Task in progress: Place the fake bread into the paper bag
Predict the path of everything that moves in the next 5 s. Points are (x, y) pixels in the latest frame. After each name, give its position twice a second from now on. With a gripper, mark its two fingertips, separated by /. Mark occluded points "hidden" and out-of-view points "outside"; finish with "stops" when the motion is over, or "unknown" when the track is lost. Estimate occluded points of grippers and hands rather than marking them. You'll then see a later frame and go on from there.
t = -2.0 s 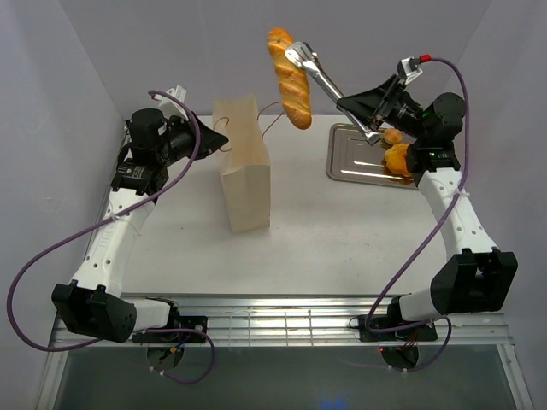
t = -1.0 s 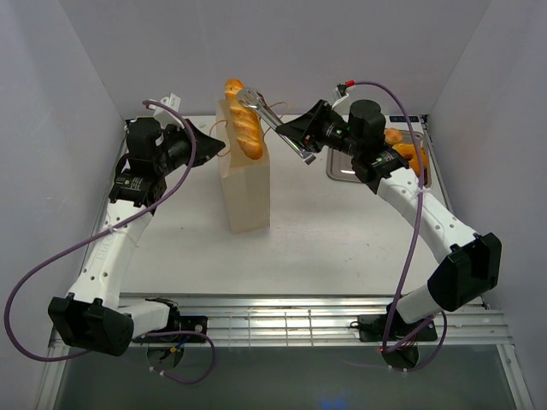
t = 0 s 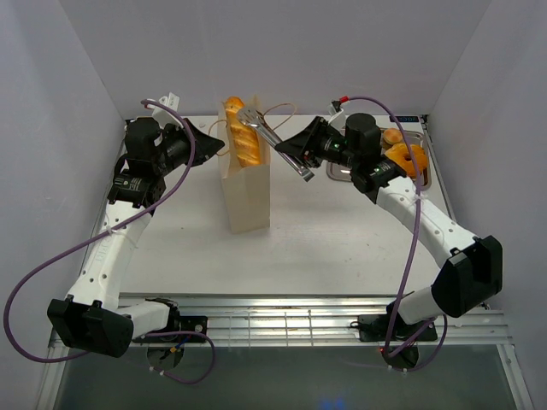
long baguette loaf: (243, 134) (244, 138) (243, 143) (243, 153) (242, 172) (243, 174) stops
metal tongs: (274, 143) (278, 144) (276, 149) (275, 144) (299, 150) (357, 163) (409, 177) (424, 188) (422, 190) (422, 189) (417, 186)
robot's right gripper: (276, 147)/(279, 150) (280, 148)/(282, 152) (279, 152)/(281, 155) (277, 148)/(281, 154) (293, 131)/(297, 138) (387, 108)/(387, 116) (407, 176)/(406, 186) (422, 188)/(420, 199) (422, 189)/(420, 200) (422, 188)/(419, 200) (417, 185)/(415, 196)

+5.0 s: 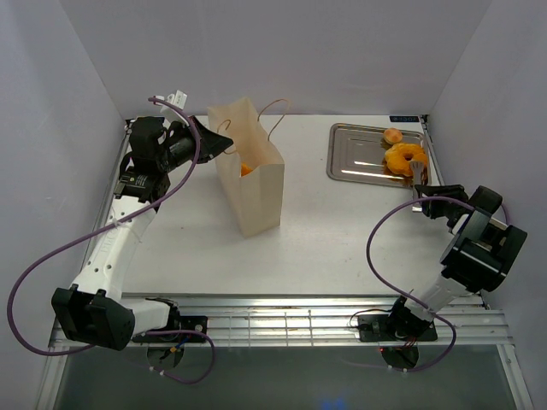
ring-shaped orange bread: (406, 160) (403, 153) (377, 124) (308, 78) (251, 90) (246, 116) (254, 117) (242, 132) (239, 143) (242, 158) (246, 173)
metal tongs: (417, 185) (416, 181) (404, 159) (357, 118) (311, 125) (296, 146) (299, 145) (289, 154) (283, 162) (282, 160) (289, 149)
robot's right gripper: (417, 186)/(415, 195) (416, 185)/(414, 191) (410, 161)/(409, 167) (363, 121)/(363, 125) (317, 131)/(318, 134) (296, 154)/(299, 157) (304, 150)/(309, 153) (288, 159)/(293, 161) (284, 166)/(288, 169) (283, 165)/(289, 170) (283, 161)/(289, 166)

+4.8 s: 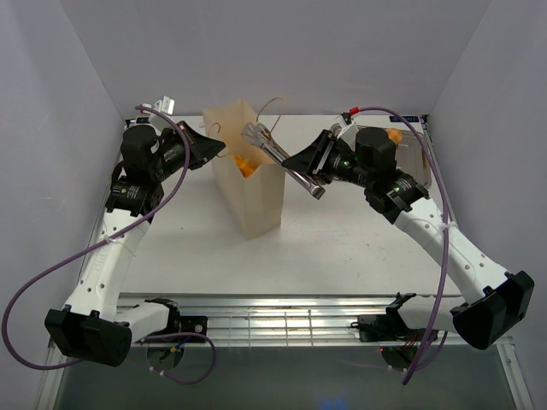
small round bun: (392, 136) hidden (392, 136) (392, 136) (392, 136) (392, 136) (392, 136) (392, 136) (392, 136) (392, 134) (393, 122)
metal tongs: (282, 159) (303, 128) (367, 96) (387, 125) (395, 153) (401, 163) (406, 163) (409, 159) (410, 157) (409, 157) (409, 151)
robot's left gripper: (224, 143)/(224, 143) (224, 143)/(224, 143) (224, 144)/(224, 144) (224, 144)/(224, 144) (224, 145)/(224, 145) (227, 144)/(227, 144) (230, 146)/(230, 146) (232, 145)/(232, 145) (233, 144)/(233, 144) (234, 145)/(234, 145) (235, 151)/(235, 151)
robot's right gripper: (283, 162)/(289, 167) (296, 140)/(300, 145) (366, 93)/(368, 100) (390, 133)/(390, 140) (390, 157)/(390, 164) (403, 168)/(403, 178) (407, 166)/(406, 177) (412, 156)/(410, 167) (409, 153)/(408, 163) (408, 156)/(408, 161) (410, 148)/(409, 153)

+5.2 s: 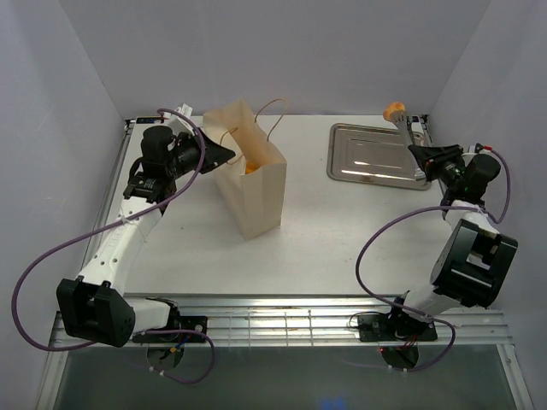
small round bun: (394, 112) (325, 103) (271, 119) hidden hidden hidden hidden hidden hidden hidden hidden
metal tongs: (410, 145) (357, 146) (314, 159) (301, 168) (301, 167) (317, 150) (346, 119) (334, 154) (316, 196) (308, 202) (306, 198)
robot's left gripper: (234, 153)/(234, 153) (231, 154)/(231, 154) (230, 155)/(230, 155) (229, 156)/(229, 156) (229, 156)/(229, 156) (227, 157)/(228, 156) (207, 154)/(228, 145) (160, 171)/(184, 158) (177, 196)/(200, 183) (185, 202)/(206, 190) (189, 207)/(209, 195)
robot's right gripper: (409, 147)/(409, 150) (361, 146)/(361, 148) (313, 170)/(314, 172) (305, 176)/(306, 178) (304, 174)/(306, 178) (311, 151)/(313, 153) (350, 125)/(351, 128) (332, 157)/(336, 160) (315, 201)/(320, 203) (305, 204)/(315, 206) (306, 202)/(327, 203)

